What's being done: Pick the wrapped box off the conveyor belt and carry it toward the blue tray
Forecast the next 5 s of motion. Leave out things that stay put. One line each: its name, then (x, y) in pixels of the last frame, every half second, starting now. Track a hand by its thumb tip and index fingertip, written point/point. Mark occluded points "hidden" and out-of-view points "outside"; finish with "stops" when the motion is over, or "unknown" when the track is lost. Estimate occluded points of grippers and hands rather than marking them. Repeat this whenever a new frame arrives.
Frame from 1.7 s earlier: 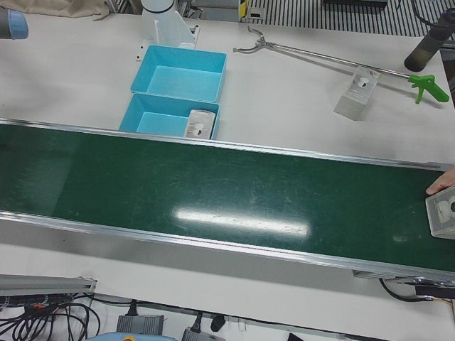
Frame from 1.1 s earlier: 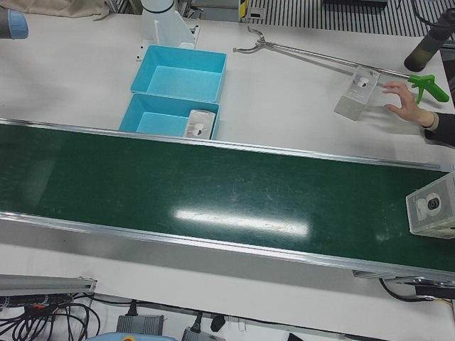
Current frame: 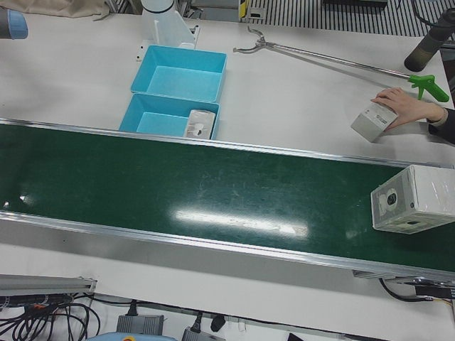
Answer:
white plastic-wrapped box: (414, 199) (398, 197) (381, 194) (363, 192) (344, 190) (326, 188) (308, 186) (290, 183) (273, 182) (255, 180) (236, 178)
plastic-wrapped box with camera picture: (377, 118) (388, 123) (397, 127) (401, 119) (404, 112) (401, 114) (395, 118) (390, 123) stops
human hand: (384, 130)/(371, 100) (401, 124)/(387, 102) (416, 119)/(402, 103) (423, 116)/(414, 100) (430, 112)/(426, 97) (423, 117)/(421, 101) (412, 124)/(412, 108) (401, 132)/(402, 115) (401, 133)/(402, 117) (401, 129)/(402, 111) (402, 128)/(403, 110)

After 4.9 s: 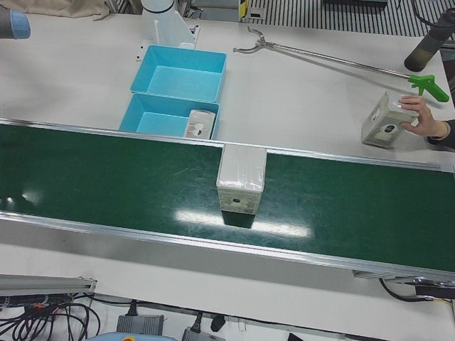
white plastic-wrapped box: (242, 178) (223, 176) (205, 174) (189, 172) (173, 171) (157, 169) (140, 167) (124, 165) (108, 163) (92, 161) (77, 159)
plastic-wrapped box with camera picture: (388, 119) (390, 124) (392, 129) (390, 127) (389, 125) (389, 123) (392, 123) (387, 121) (396, 112) (408, 108) (408, 112)
human hand: (401, 125)/(402, 107) (404, 133)/(406, 118) (407, 142)/(409, 130) (404, 139)/(407, 125) (402, 135)/(404, 120) (400, 132)/(402, 114) (400, 133)/(406, 110) (394, 132)/(407, 99) (402, 126)/(419, 96) (416, 122)/(430, 100) (421, 120)/(429, 101)

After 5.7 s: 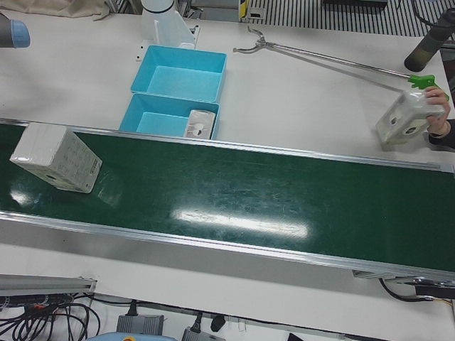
white plastic-wrapped box: (57, 156) (43, 155) (31, 154) (21, 153) (13, 152) (7, 153) (4, 155) (4, 153) (15, 129) (31, 106) (80, 93)
plastic-wrapped box with camera picture: (409, 117) (407, 113) (406, 113) (405, 120) (399, 125) (383, 127) (378, 122) (403, 114) (402, 112) (403, 110) (413, 102)
human hand: (427, 119)/(428, 102) (429, 120)/(437, 100) (429, 121)/(438, 101) (424, 122)/(428, 106) (412, 128)/(416, 105) (388, 141)/(404, 98) (387, 140)/(397, 111) (429, 123)/(438, 97) (425, 121)/(436, 93) (422, 119)/(432, 91) (427, 116)/(417, 101)
white five-fingered robot hand: outside outside outside outside outside outside outside outside outside (9, 82)/(8, 122) (60, 76)/(63, 106)

